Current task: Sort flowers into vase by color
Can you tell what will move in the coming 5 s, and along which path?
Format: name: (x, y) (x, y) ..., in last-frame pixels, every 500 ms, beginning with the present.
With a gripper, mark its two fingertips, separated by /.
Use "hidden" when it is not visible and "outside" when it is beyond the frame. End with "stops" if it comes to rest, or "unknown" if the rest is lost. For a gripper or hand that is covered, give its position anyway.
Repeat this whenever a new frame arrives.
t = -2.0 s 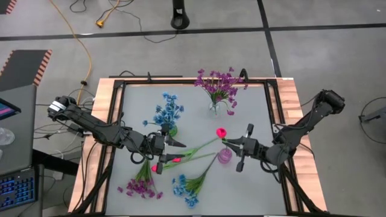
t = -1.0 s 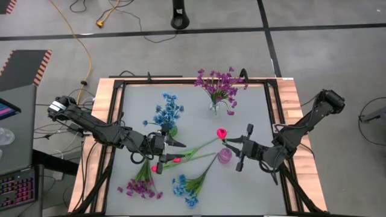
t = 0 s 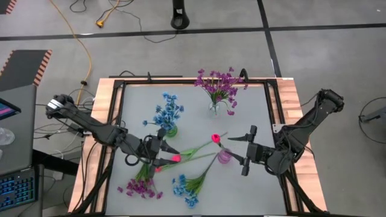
purple flower bunch: (143, 179) (143, 179) (143, 179) (143, 179) (143, 179) (142, 179) (138, 178) (132, 177) (128, 180) (129, 182) (134, 180)
robot's left gripper: (179, 154)/(178, 162) (155, 158)/(156, 164) (143, 155)/(146, 159) (141, 158)/(145, 161) (143, 161)/(148, 164) (144, 161)/(148, 163) (146, 162)/(146, 162) (145, 161)/(145, 161) (145, 161)/(145, 161) (145, 164)/(145, 164) (148, 163)/(148, 163)
robot's right gripper: (225, 151)/(228, 138) (225, 151)/(228, 138) (225, 152)/(228, 139) (225, 152)/(228, 140) (225, 153)/(227, 141) (225, 153)/(227, 141) (225, 153)/(227, 140) (226, 151)/(228, 138) (224, 146)/(227, 132) (214, 149)/(216, 136) (200, 154)/(202, 144)

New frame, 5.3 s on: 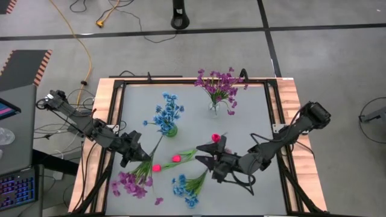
purple flower bunch: (138, 178) (150, 186) (161, 187) (169, 183) (176, 183) (176, 183) (176, 183) (176, 183) (177, 184) (177, 186) (180, 189)
robot's left gripper: (151, 160)/(151, 159) (162, 169)/(162, 169) (175, 172)/(175, 171) (180, 166)/(180, 165) (184, 162)/(184, 162) (185, 162)/(185, 161) (185, 162)/(185, 161) (185, 162)/(185, 161) (185, 162)/(185, 161) (185, 161)/(185, 161) (182, 170)/(181, 172)
robot's right gripper: (196, 157)/(197, 147) (189, 164)/(189, 154) (190, 167)/(189, 157) (192, 173)/(191, 163) (191, 168)/(190, 158) (188, 162)/(188, 151) (186, 155)/(185, 145) (185, 152)/(185, 146) (185, 153)/(184, 151) (185, 155)/(185, 154) (187, 160)/(187, 159)

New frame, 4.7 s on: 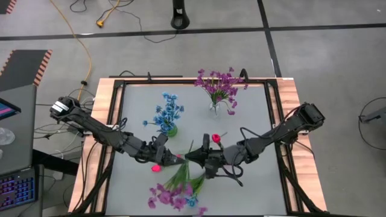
purple flower bunch: (177, 188) (183, 189) (202, 165) (223, 131) (234, 104) (216, 96) (211, 89) stops
robot's left gripper: (185, 161)/(185, 161) (179, 173)/(177, 176) (168, 168)/(167, 173) (166, 162)/(165, 167) (168, 155)/(168, 160) (168, 151)/(168, 155) stops
robot's right gripper: (186, 157)/(186, 156) (190, 158)/(190, 156) (204, 140)/(204, 138) (226, 106)/(226, 105) (224, 110)/(224, 109) (214, 102)/(214, 101) (213, 96)/(213, 95) (212, 98)/(213, 97) (213, 99)/(214, 98) stops

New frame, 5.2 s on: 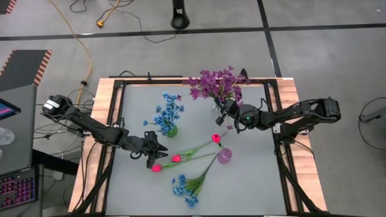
purple flower bunch: (210, 89) (208, 96) (207, 99) (209, 97) (217, 93) (216, 93) (215, 96) (215, 94) stops
robot's right gripper: (215, 100)/(216, 99) (214, 103)/(217, 99) (214, 102)/(218, 98) (212, 101)/(216, 96) (214, 99)/(215, 98) (216, 103)/(217, 102) (215, 105)/(218, 101) (217, 102)/(221, 97) (224, 107)/(228, 101) (226, 118)/(229, 111) (228, 131)/(229, 124)

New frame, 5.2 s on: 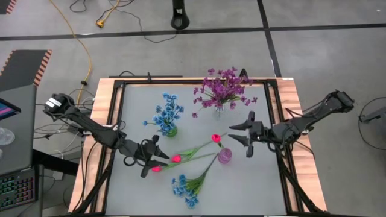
robot's left gripper: (169, 159)/(168, 164) (175, 162)/(174, 168) (174, 165)/(174, 171) (171, 162)/(171, 167) (168, 162)/(169, 167) (168, 164)/(169, 167) (169, 168)/(169, 168) (167, 167)/(167, 167) (167, 164)/(167, 164) (170, 158)/(170, 158) (170, 160)/(170, 162)
robot's right gripper: (228, 134)/(229, 127) (225, 138)/(226, 131) (222, 144)/(222, 137) (223, 151)/(223, 143) (223, 150)/(223, 143) (224, 150)/(223, 142) (224, 148)/(223, 139) (223, 149)/(223, 140) (223, 149)/(223, 140) (224, 153)/(222, 144) (221, 157)/(220, 148)

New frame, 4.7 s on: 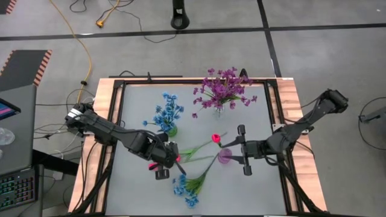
blue flower bunch: (192, 184) (192, 184) (192, 184) (192, 184) (192, 184) (194, 186) (195, 187) (197, 188) (226, 193) (228, 194) (229, 198)
robot's left gripper: (171, 159)/(171, 159) (169, 158)/(170, 164) (168, 157)/(169, 164) (169, 158)/(170, 165) (169, 160)/(170, 166) (168, 162)/(168, 164) (164, 169)/(164, 169) (164, 170)/(164, 170) (176, 164)/(176, 164) (178, 162)/(178, 163) (172, 163)/(172, 163)
robot's right gripper: (222, 156)/(221, 147) (221, 158)/(220, 149) (222, 159)/(221, 150) (222, 159)/(221, 150) (222, 159)/(221, 150) (222, 159)/(221, 150) (222, 159)/(221, 150) (213, 165)/(212, 155) (204, 169)/(203, 160) (201, 169)/(200, 160) (201, 169)/(200, 160)

